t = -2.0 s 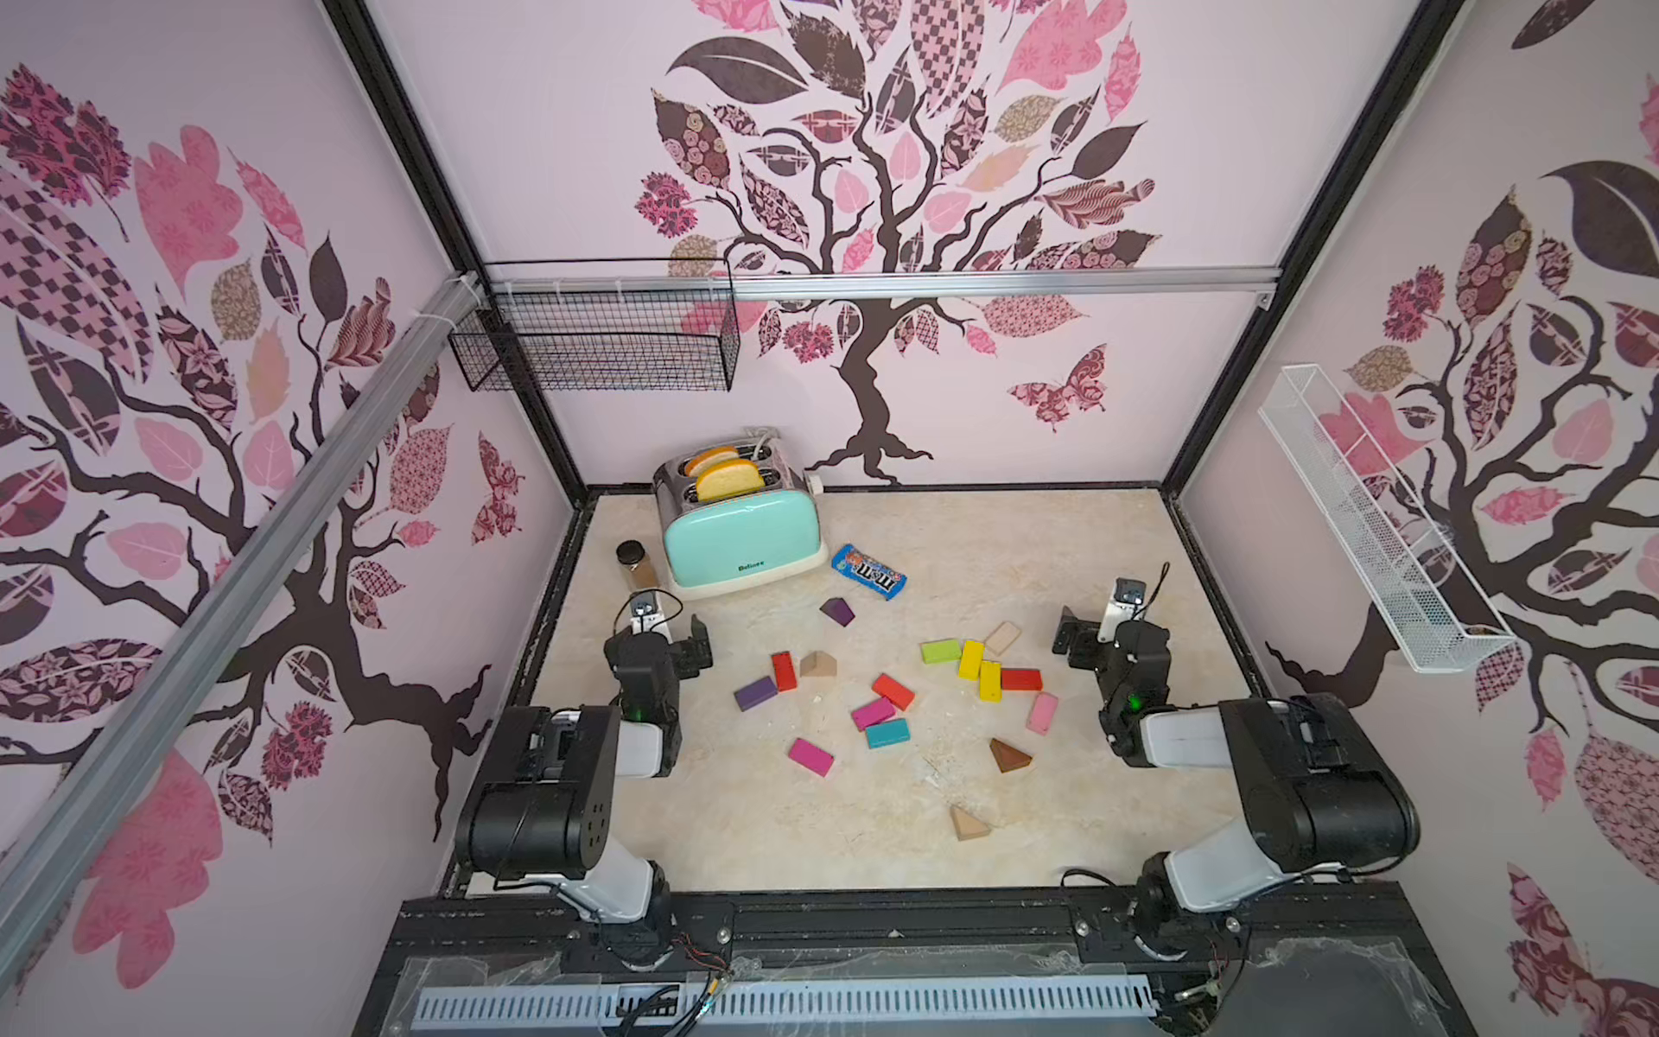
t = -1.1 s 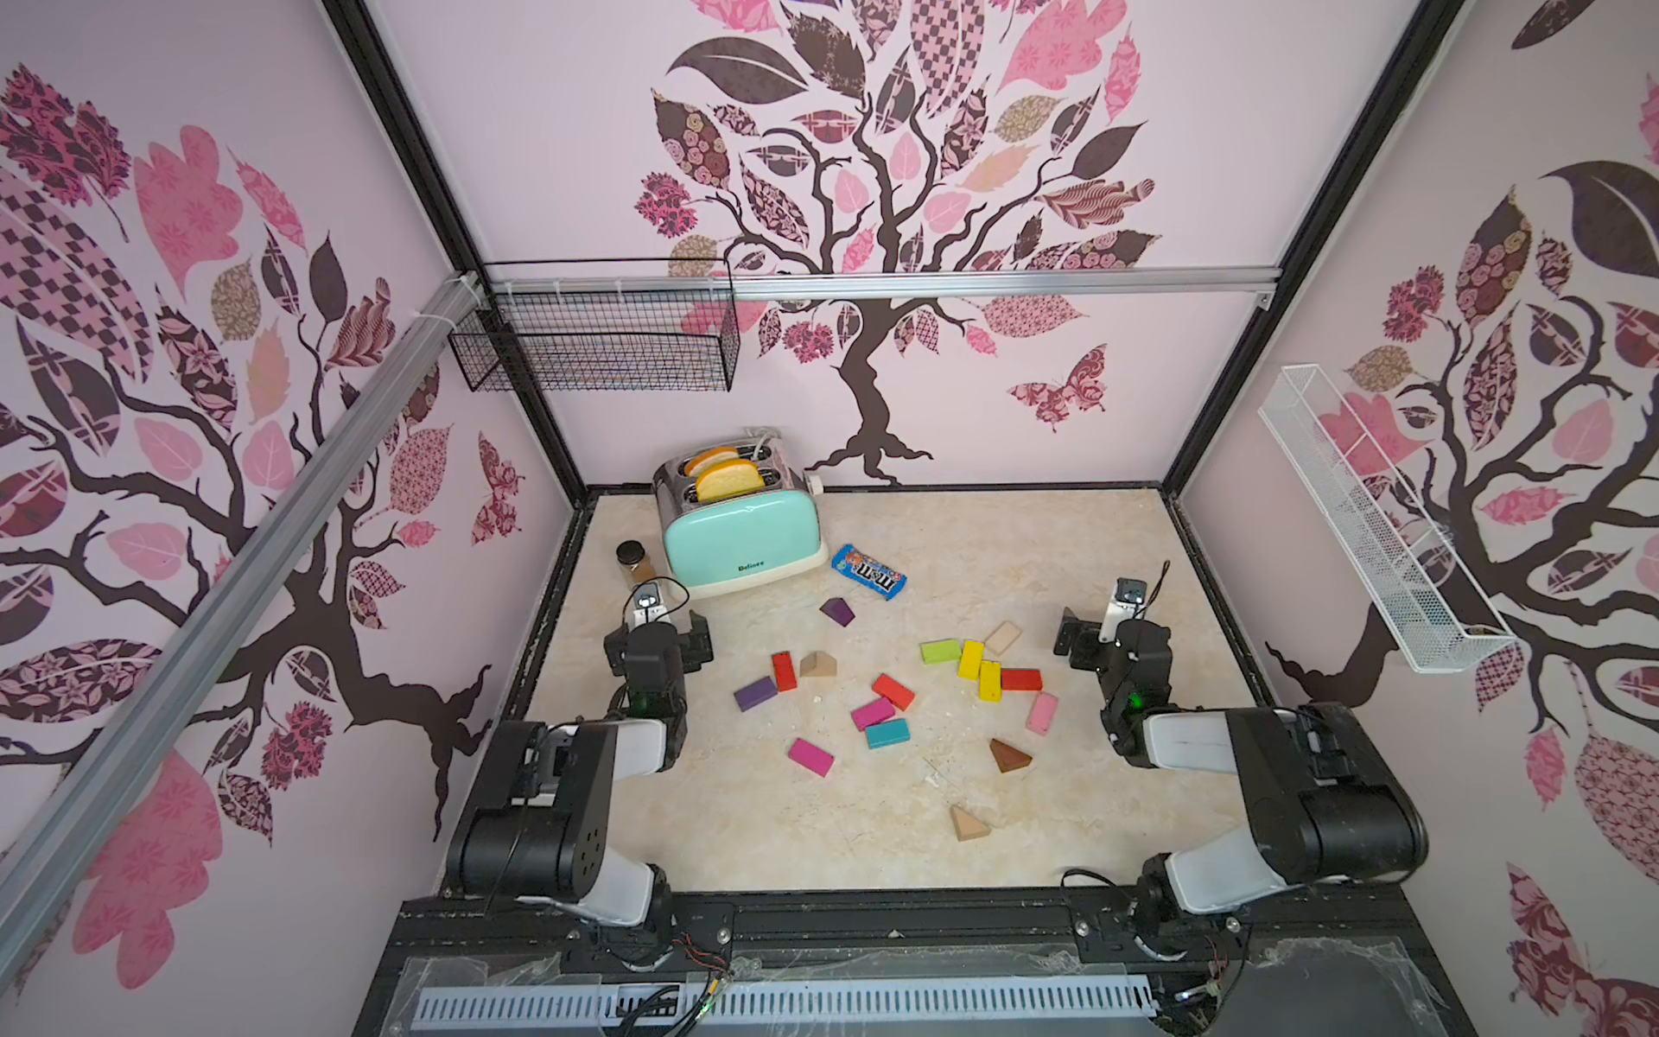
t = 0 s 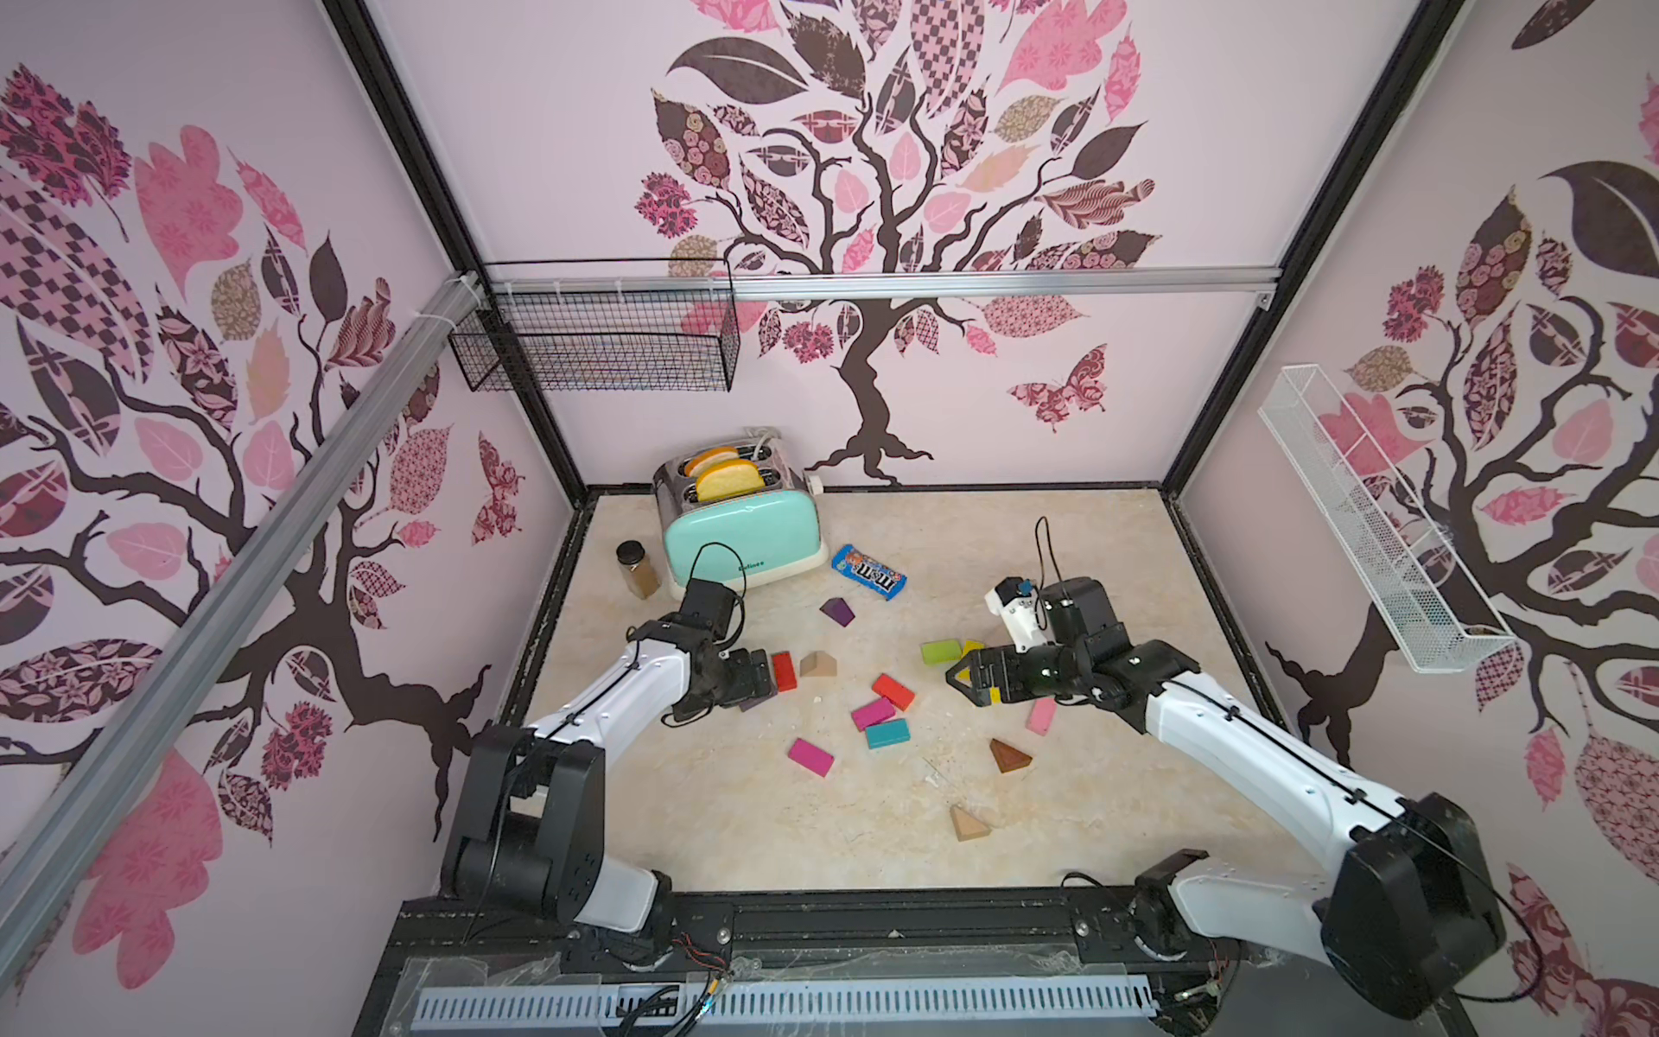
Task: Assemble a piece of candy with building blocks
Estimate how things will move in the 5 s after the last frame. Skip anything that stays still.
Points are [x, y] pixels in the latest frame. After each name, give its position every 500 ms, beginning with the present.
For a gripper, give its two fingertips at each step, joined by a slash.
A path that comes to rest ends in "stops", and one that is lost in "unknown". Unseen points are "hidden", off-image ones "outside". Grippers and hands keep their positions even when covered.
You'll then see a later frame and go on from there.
magenta rectangular block: [809, 754] [809, 754] [809, 754] [809, 754] [809, 754] [809, 754] [809, 754] hidden hidden hidden [765, 734]
robot's left gripper: [705, 702]/[765, 685] [728, 710]/[777, 694] [743, 687]/[789, 674] [753, 627]/[799, 626] [748, 638]/[784, 640] [731, 661]/[764, 660] [741, 665]/[804, 669] [775, 744]/[836, 764] [783, 740]/[834, 762] [776, 753]/[813, 763] [741, 729]/[780, 729]
robot's right gripper: [948, 676]/[996, 668] [946, 683]/[994, 671] [946, 681]/[993, 668] [947, 686]/[994, 671] [948, 684]/[995, 668] [948, 684]/[995, 668] [952, 685]/[999, 669] [964, 731]/[1010, 725] [961, 722]/[1008, 716] [959, 705]/[1006, 693] [956, 703]/[1003, 691]

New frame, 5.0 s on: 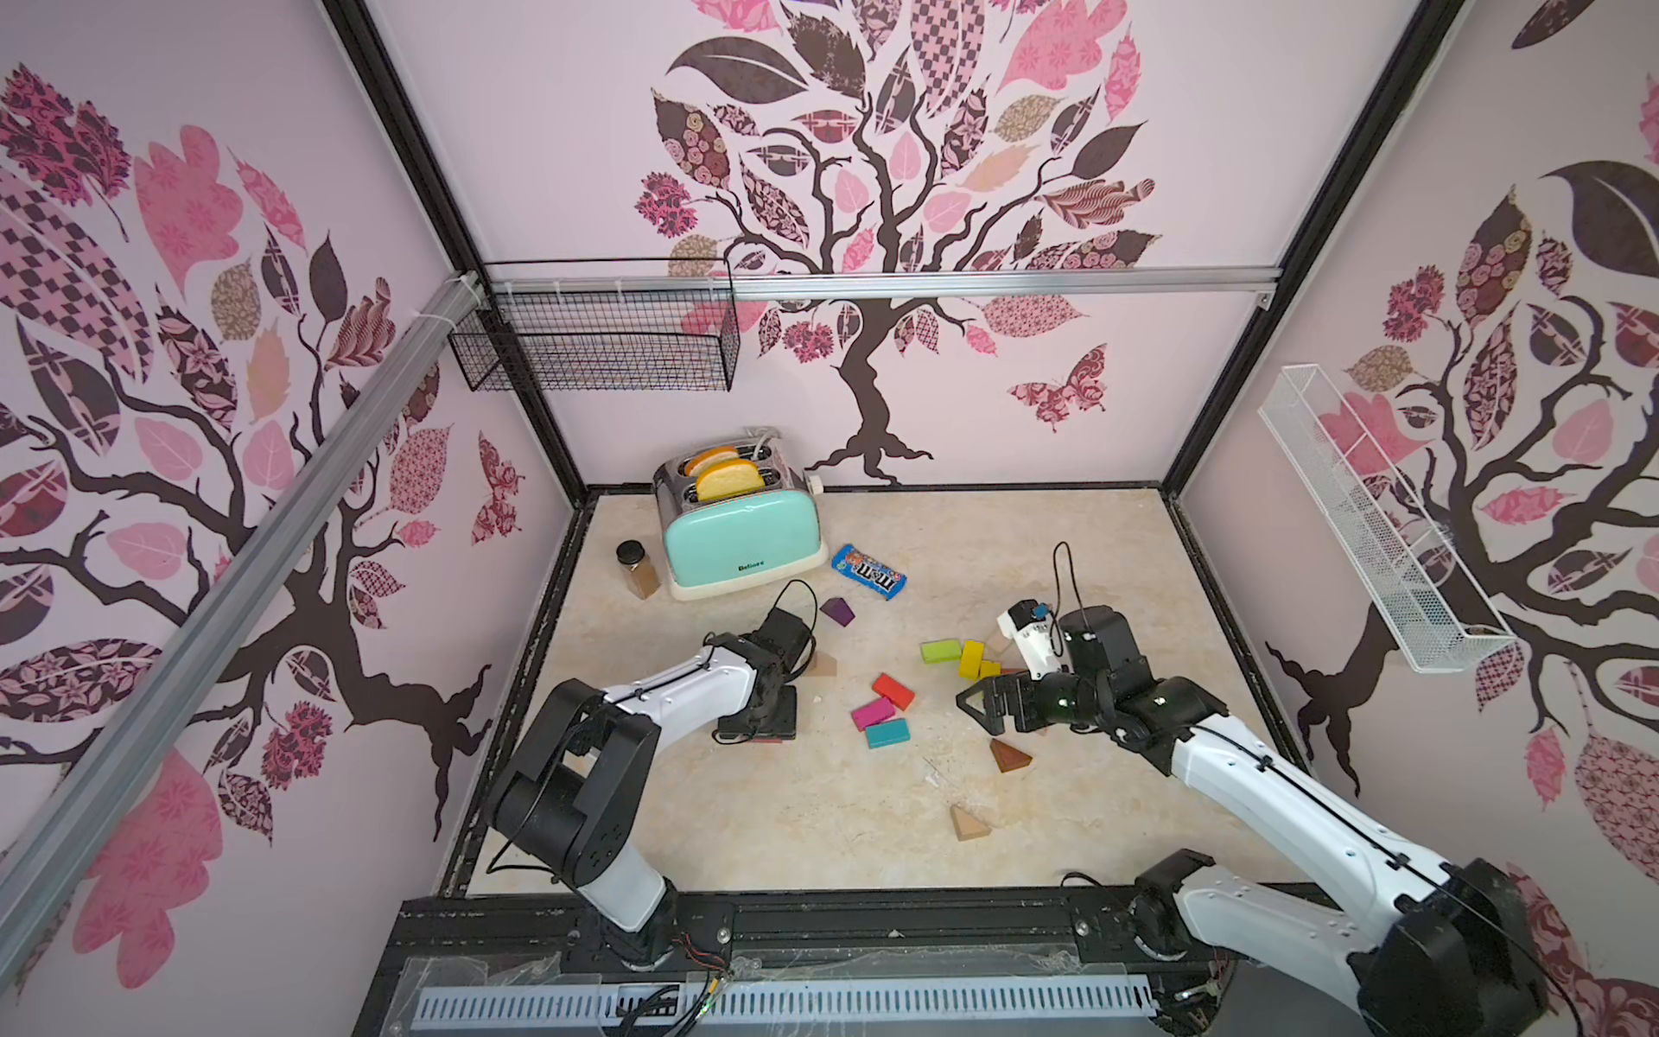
tan wooden wedge block: [819, 664] [819, 664] hidden hidden hidden hidden hidden hidden [879, 656] [879, 656] hidden
robot's left gripper: [742, 726]/[780, 727] [737, 709]/[790, 707] [764, 673]/[830, 673] [803, 662]/[851, 667] [850, 650]/[893, 649] [854, 670]/[904, 681] [872, 674]/[918, 693] [870, 678]/[901, 691] [815, 662]/[849, 667] [798, 671]/[858, 673] [828, 711]/[889, 701]

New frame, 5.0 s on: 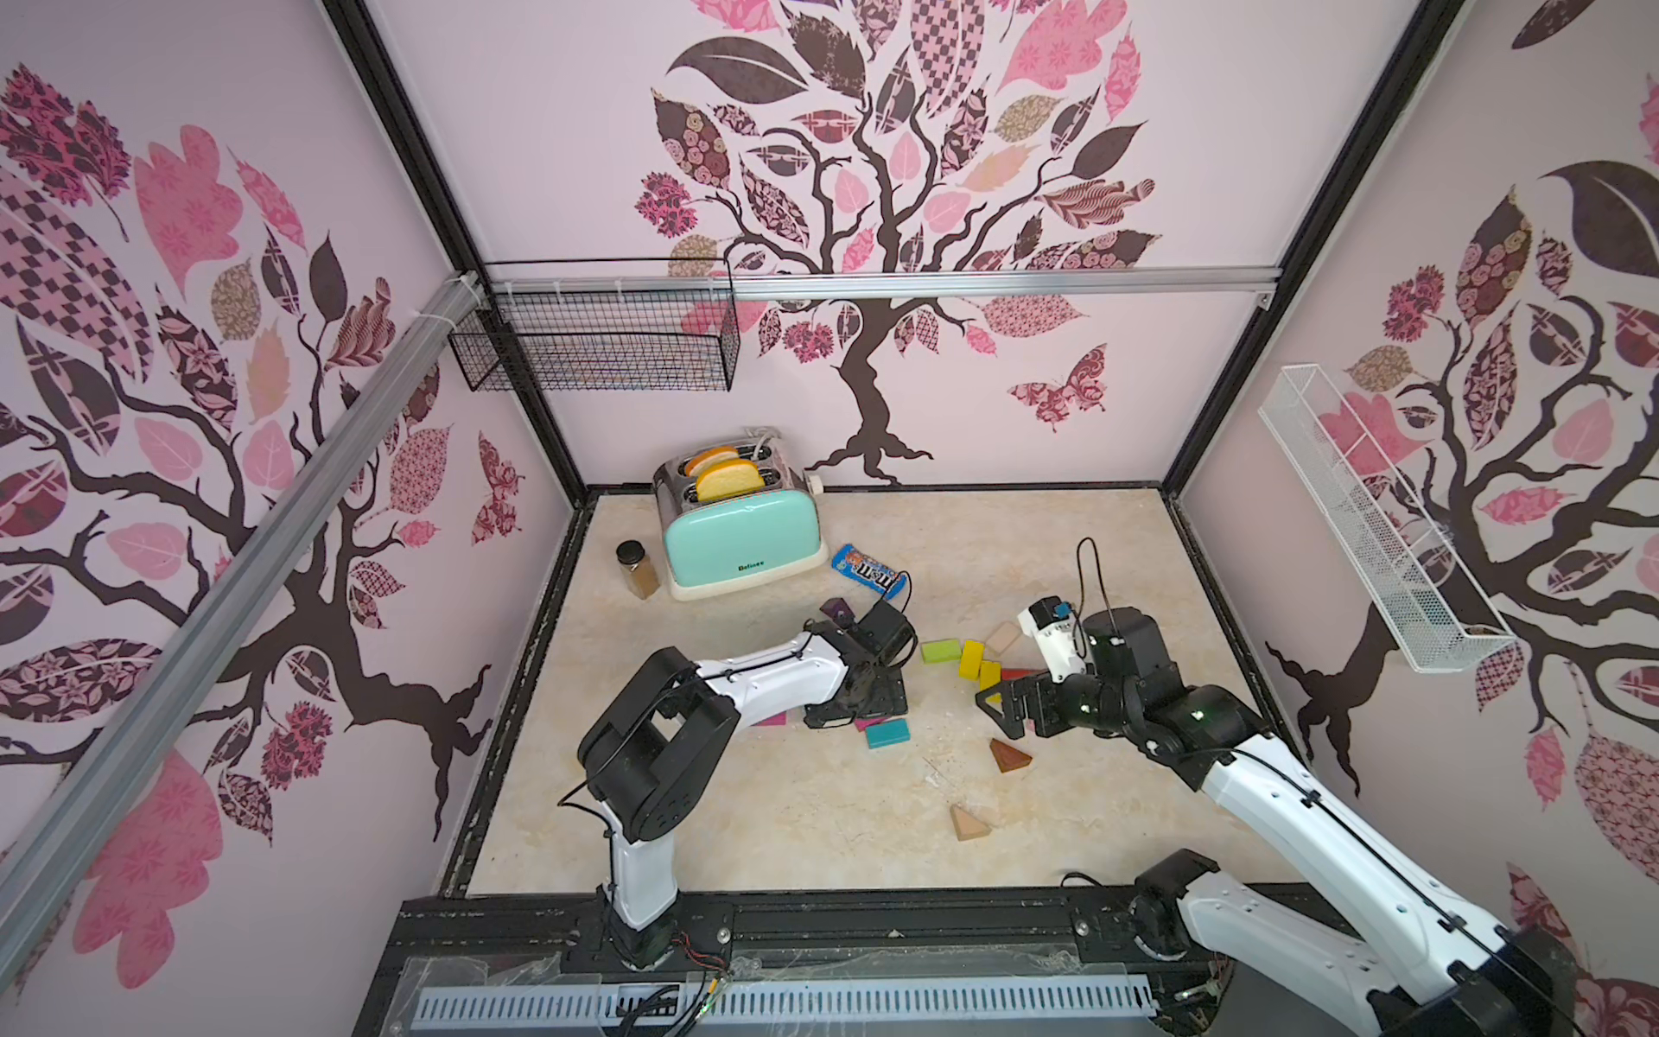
magenta rectangular block: [874, 713] [874, 710] [876, 710] hidden hidden [829, 692] hidden hidden hidden hidden hidden
robot's left gripper: [828, 711]/[889, 701] [849, 706]/[893, 695] [853, 703]/[888, 696] [825, 695]/[861, 693] [809, 682]/[852, 682] [813, 662]/[878, 662] [836, 720]/[898, 717] [855, 736]/[910, 730] [867, 732]/[906, 727] [803, 736]/[843, 734] [809, 711]/[848, 709]
robot's right gripper: [976, 700]/[1027, 683] [975, 700]/[1027, 683] [976, 700]/[1027, 683] [974, 699]/[1024, 682] [972, 700]/[1023, 684] [971, 700]/[1022, 685] [971, 706]/[1021, 696] [979, 724]/[1029, 718] stops

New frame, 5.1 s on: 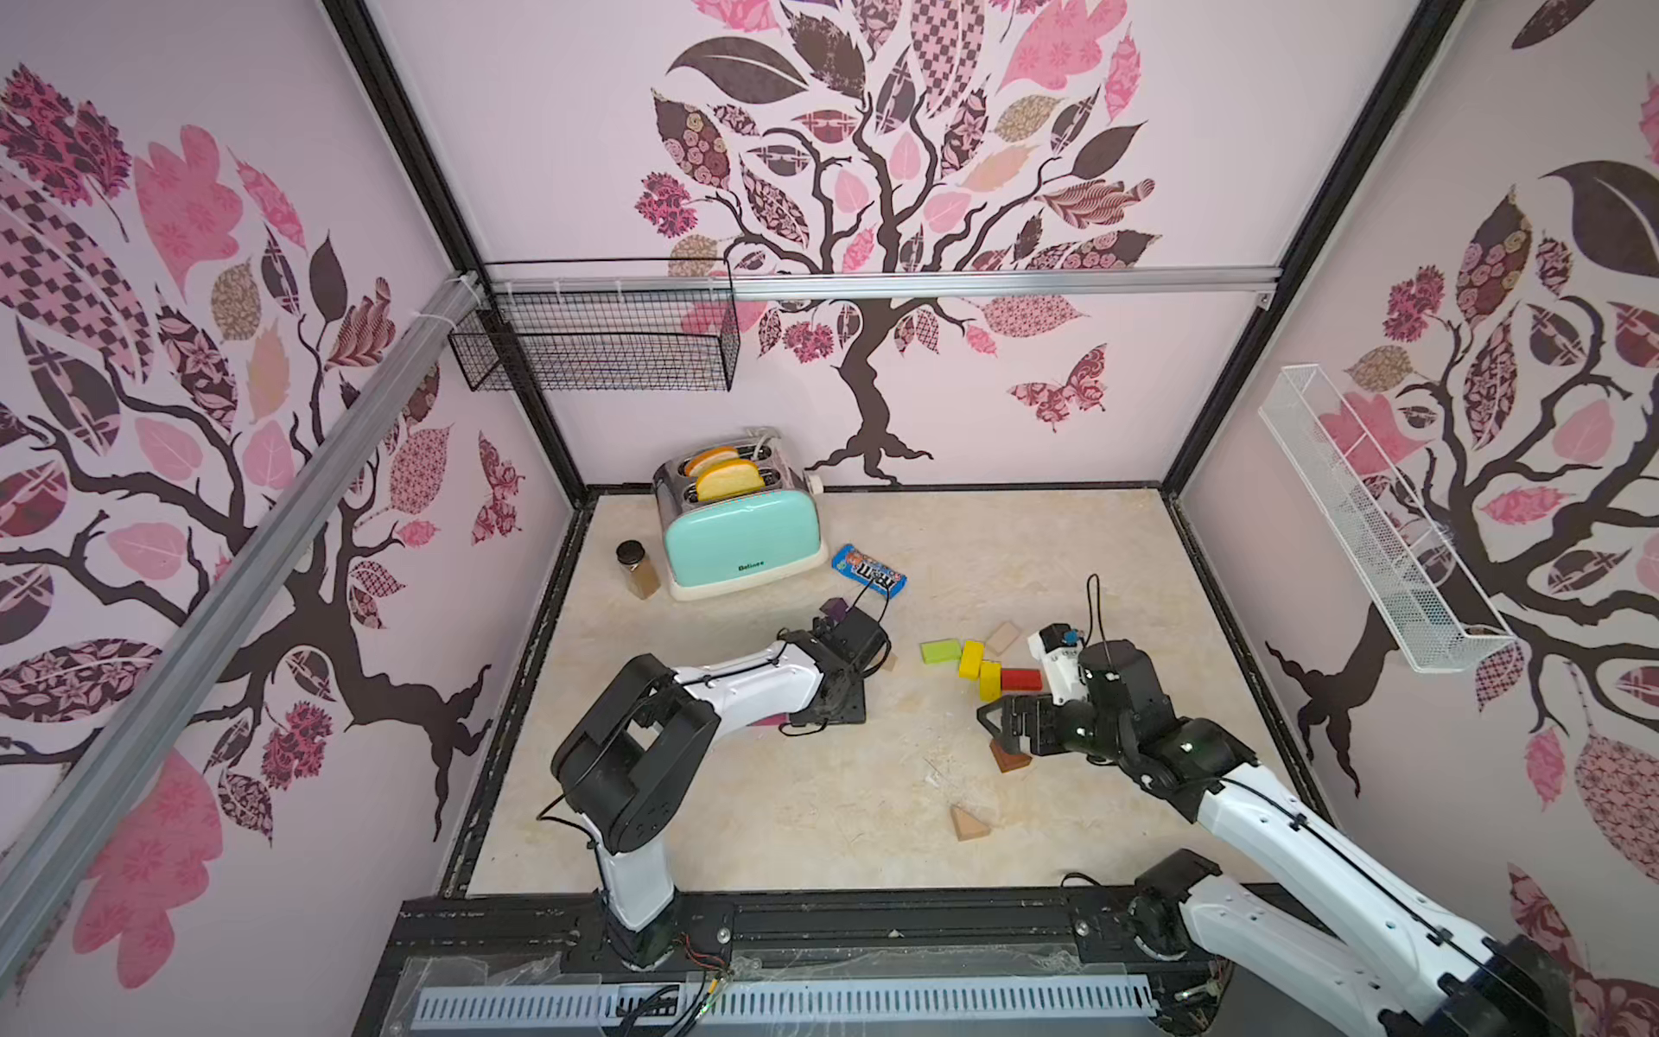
purple triangular block: [837, 612] [837, 612] [837, 612] [837, 612] [837, 612] [842, 615] [871, 642] [909, 703] hidden hidden hidden
robot's left gripper: [811, 710]/[849, 708] [800, 710]/[852, 708] [808, 584]/[860, 583] [802, 617]/[842, 610] [822, 610]/[854, 597] [829, 609]/[844, 603] [866, 624]/[880, 616] [910, 711]/[921, 703] [921, 737]/[933, 727] stops
robot's right gripper: [977, 714]/[1029, 709] [979, 713]/[1031, 706] [980, 711]/[1034, 701] [965, 714]/[1016, 702] [964, 711]/[1014, 696] [969, 705]/[1019, 690] [952, 682]/[997, 668] [951, 704]/[993, 694] [935, 750]/[980, 738] [925, 758]/[960, 747] [923, 754]/[944, 746]

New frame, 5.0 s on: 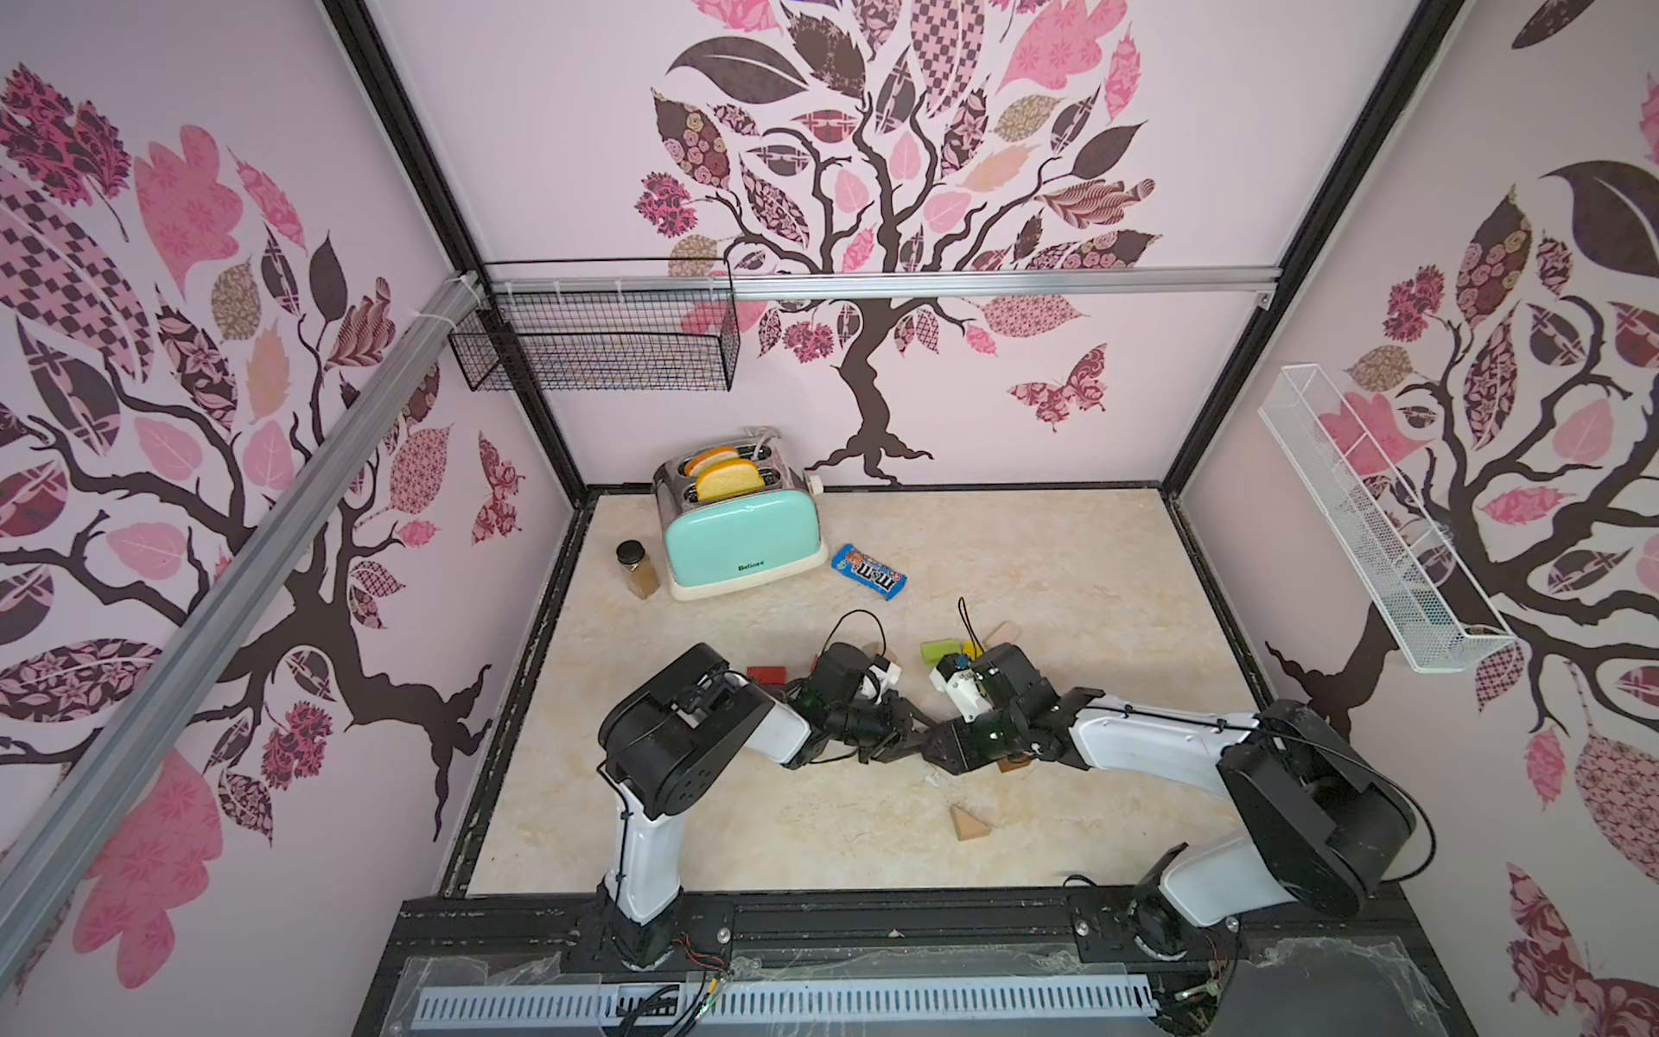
robot's left gripper: [931, 744]/[941, 735] [930, 745]/[940, 735] [926, 747]/[945, 729] [899, 763]/[922, 743] [873, 759]/[902, 744] [848, 662]/[882, 657] [736, 662]/[766, 644] [733, 671]/[751, 644] [732, 666]/[744, 641] [749, 667]/[760, 644] [764, 665]/[773, 641]
robot's right gripper: [923, 754]/[944, 746] [927, 753]/[936, 751] [930, 751]/[936, 749] [946, 741]/[948, 740] [953, 752]/[968, 744] [927, 709]/[954, 694] [895, 699]/[923, 681] stops

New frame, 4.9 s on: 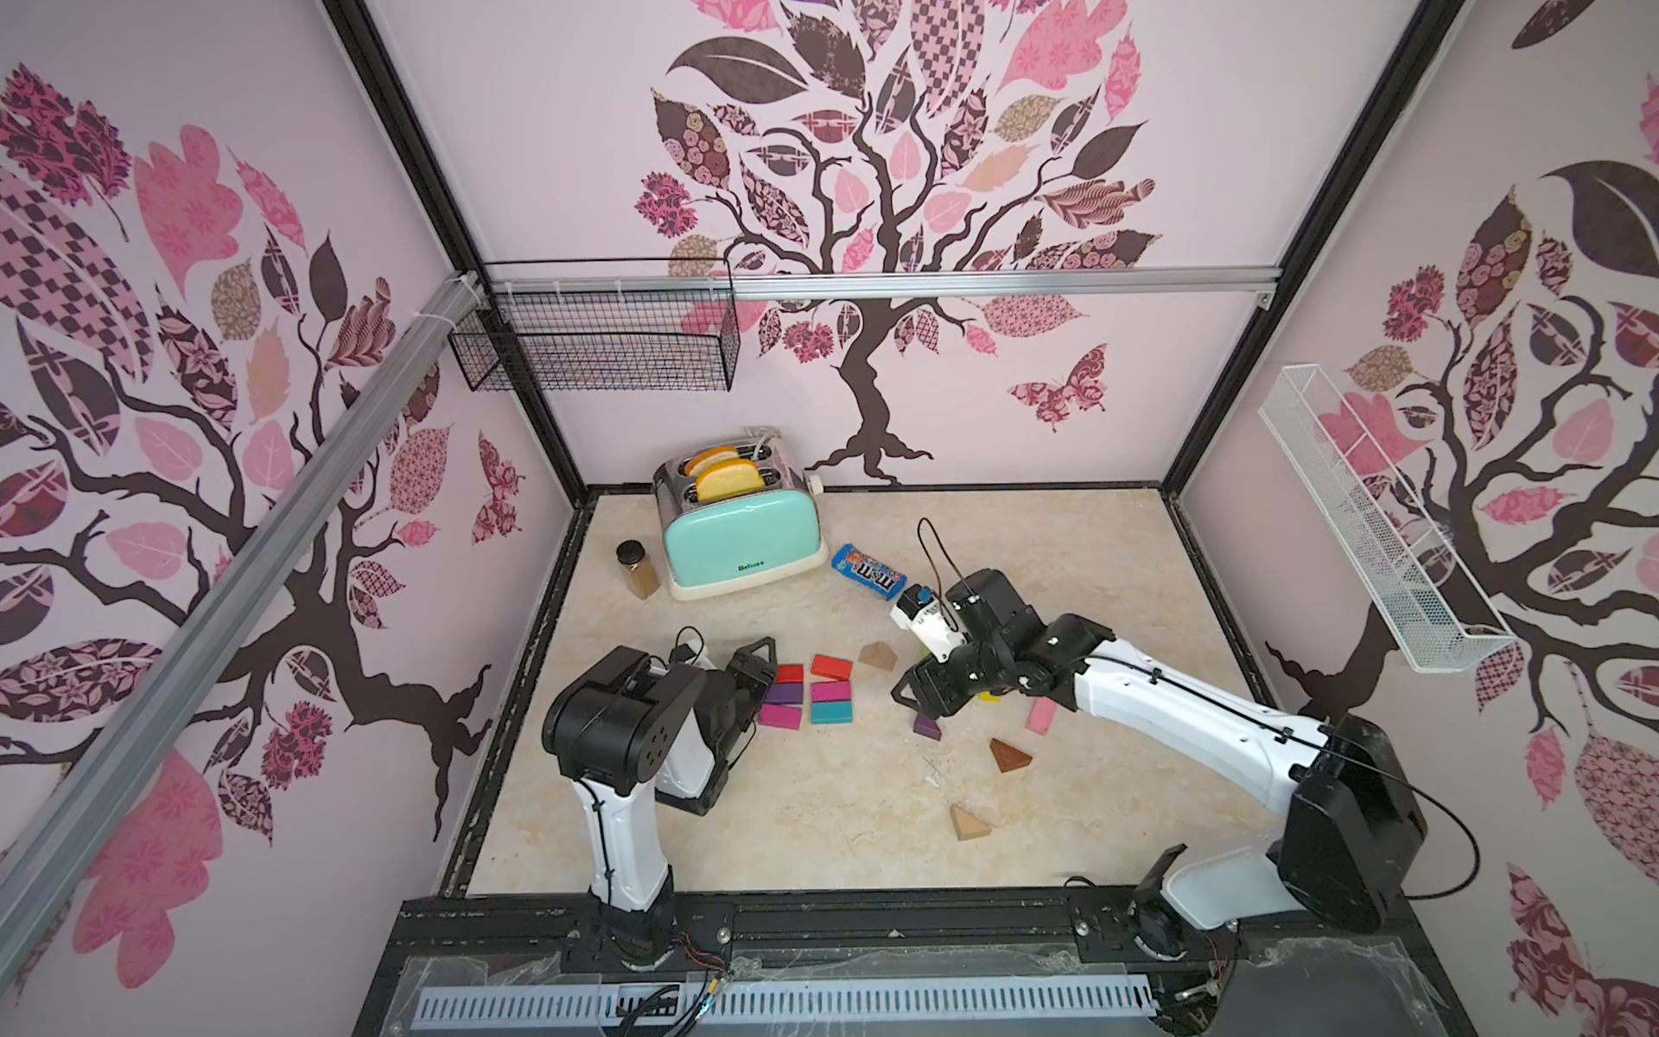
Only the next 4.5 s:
robot's left gripper: [761, 666]/[771, 643] [767, 662]/[777, 638] [737, 674]/[765, 648] [759, 758]/[787, 737] [782, 738]/[803, 721] [790, 725]/[810, 709] [788, 730]/[809, 713] [745, 716]/[766, 695] [738, 706]/[758, 685] [733, 707]/[753, 685]
robot's right gripper: [893, 697]/[918, 676] [896, 697]/[922, 675] [894, 685]/[922, 663] [849, 636]/[875, 617] [838, 641]/[859, 619] [829, 660]/[846, 637] [828, 657]/[846, 632] [862, 649]/[887, 625] [861, 734]/[883, 710] [851, 740]/[872, 717]

